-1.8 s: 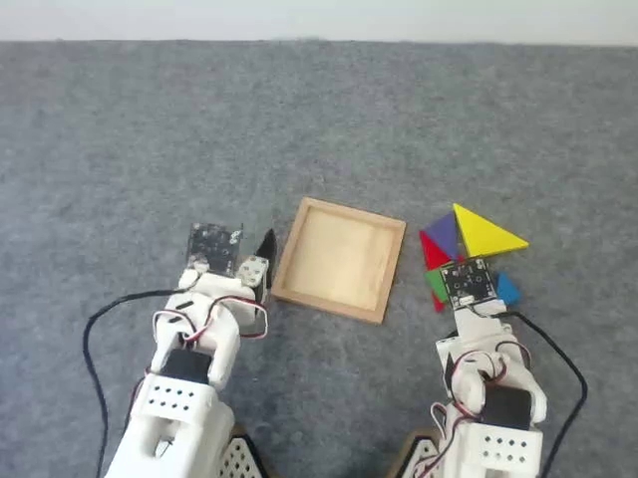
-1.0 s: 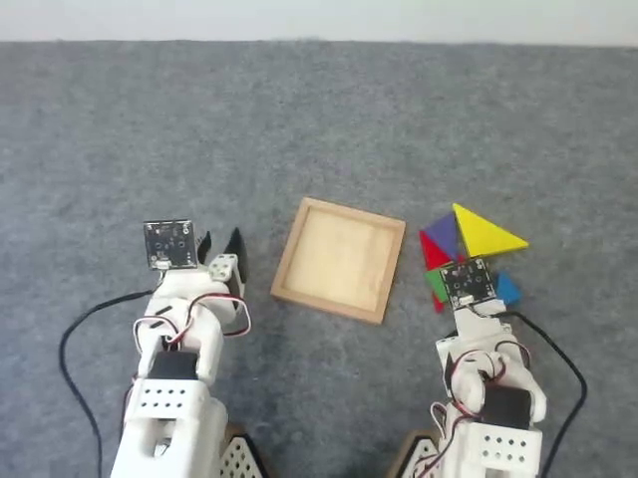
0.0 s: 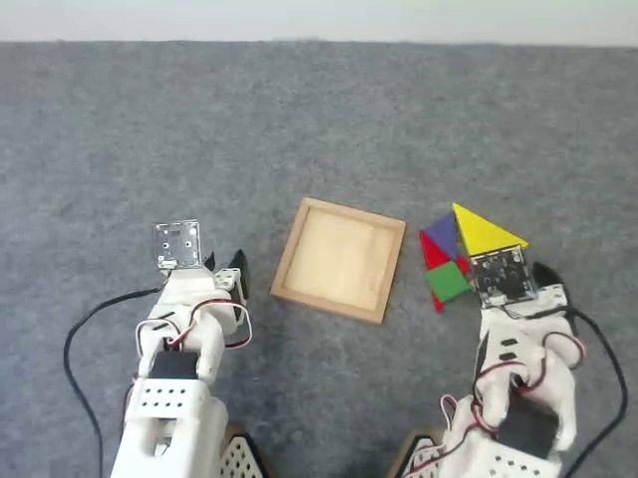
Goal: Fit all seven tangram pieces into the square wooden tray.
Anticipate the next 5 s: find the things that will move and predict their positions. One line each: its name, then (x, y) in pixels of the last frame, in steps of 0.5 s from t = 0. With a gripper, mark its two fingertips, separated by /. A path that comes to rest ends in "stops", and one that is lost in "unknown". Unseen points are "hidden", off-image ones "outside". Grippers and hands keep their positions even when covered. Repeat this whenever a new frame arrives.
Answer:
yellow large triangle: (484, 235) (484, 235) (484, 235) (484, 235) (484, 235) (484, 235) (485, 235) (486, 236) (487, 234) (492, 225) (496, 216)
purple medium triangle: (444, 234) (444, 234) (444, 234) (444, 234) (444, 234) (444, 234) (443, 234) (443, 235) (441, 234) (434, 228) (427, 222)
right gripper: (497, 271)/(535, 262) (493, 240)/(531, 234) (489, 208)/(527, 205) (485, 177)/(522, 177) (481, 204)/(514, 193) (476, 230)/(506, 209) (474, 249)/(502, 220) (474, 255)/(503, 223) (477, 258)/(505, 224) (489, 246)/(515, 217) (500, 234)/(525, 211)

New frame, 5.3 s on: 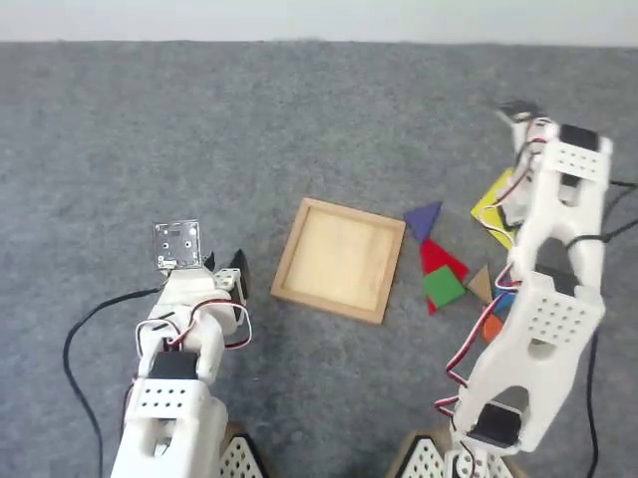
yellow large triangle: (498, 210) (498, 216) (498, 216) (498, 218) (496, 225) (496, 228) stops
right gripper: (507, 227)/(530, 207) (494, 209)/(529, 202) (473, 195)/(518, 201) (471, 210)/(516, 217) (468, 221)/(514, 221) (463, 229)/(511, 223) (458, 234)/(507, 224) (452, 226)/(502, 218) (446, 219)/(496, 212) (446, 213)/(496, 207) (470, 213)/(518, 209)

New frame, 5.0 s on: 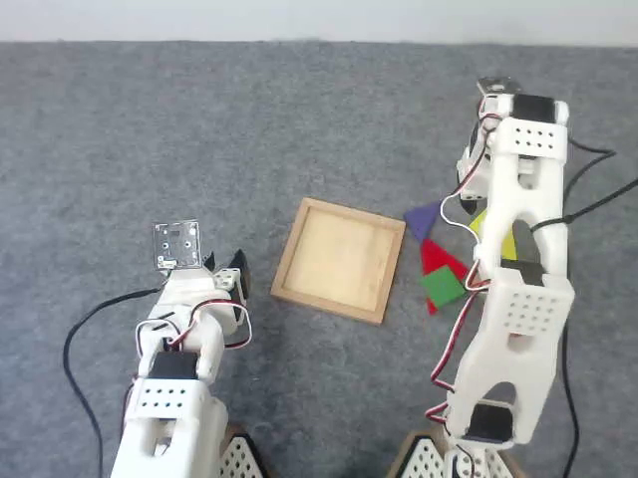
yellow large triangle: (492, 230) (505, 229) (506, 231) (508, 221) (506, 210) (500, 205) (500, 205) (500, 205) (502, 205) (504, 204) (495, 200)
right gripper: (470, 213)/(518, 209) (479, 223)/(523, 219) (477, 227)/(521, 223) (480, 227)/(522, 221) (481, 211)/(521, 215) (478, 185)/(514, 207) (473, 194)/(510, 221) (472, 194)/(509, 232) (477, 192)/(510, 234) (483, 194)/(512, 229) (473, 190)/(501, 218)

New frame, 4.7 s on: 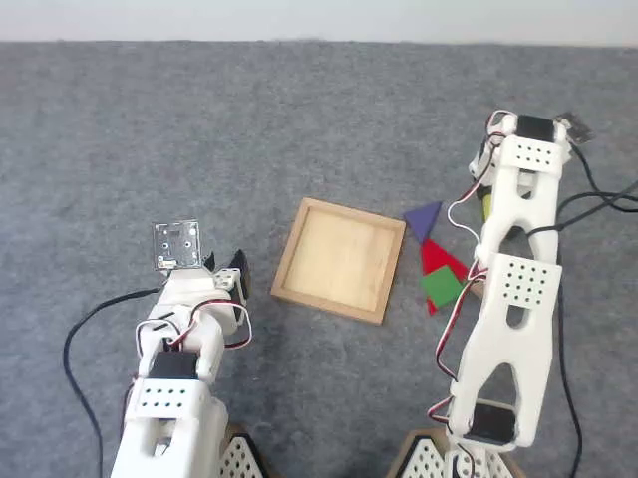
yellow large triangle: (505, 204) (488, 197) (460, 195) (413, 263) hidden hidden hidden hidden (349, 230) stops
right gripper: (484, 195)/(512, 226) (466, 187)/(493, 213) (431, 189)/(468, 206) (377, 266)/(417, 265) (357, 261)/(391, 249) (338, 257)/(366, 232) (372, 250)/(400, 224) (419, 242)/(448, 218) (467, 235)/(496, 211) (431, 289)/(466, 271) (427, 291)/(464, 273)

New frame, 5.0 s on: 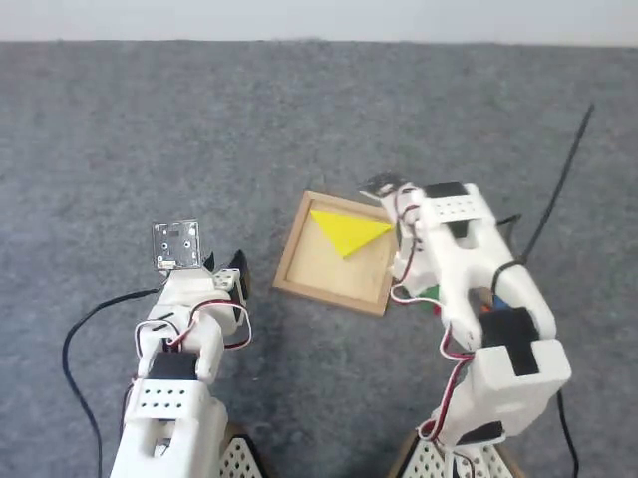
green square: (436, 289) (428, 296) (420, 304) stops
right gripper: (427, 291)/(464, 273) (426, 288)/(464, 271) (426, 285)/(465, 269) (428, 284)/(466, 271) (430, 283)/(468, 273) (432, 282)/(471, 276) (430, 282)/(471, 278) (427, 272)/(469, 268) (425, 280)/(467, 275) (427, 282)/(468, 275) (430, 274)/(469, 266)

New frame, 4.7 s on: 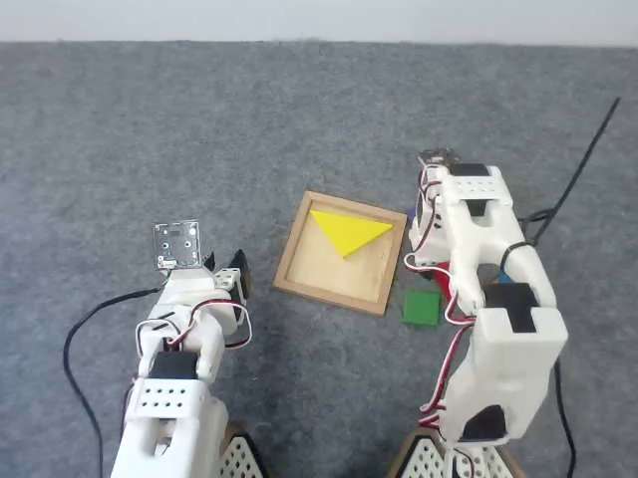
red large triangle: (453, 272) (453, 270) (453, 268) (454, 267) (456, 268) hidden (464, 262) (443, 234) (362, 207) (354, 225) (355, 227)
right gripper: (430, 277)/(469, 271) (430, 272)/(469, 263) (430, 267)/(469, 256) (433, 261)/(472, 250) (444, 253)/(482, 245) (443, 268)/(480, 260) (448, 264)/(478, 256) (427, 233)/(456, 226) (344, 209)/(372, 197) (336, 221)/(364, 209) (343, 220)/(375, 206)

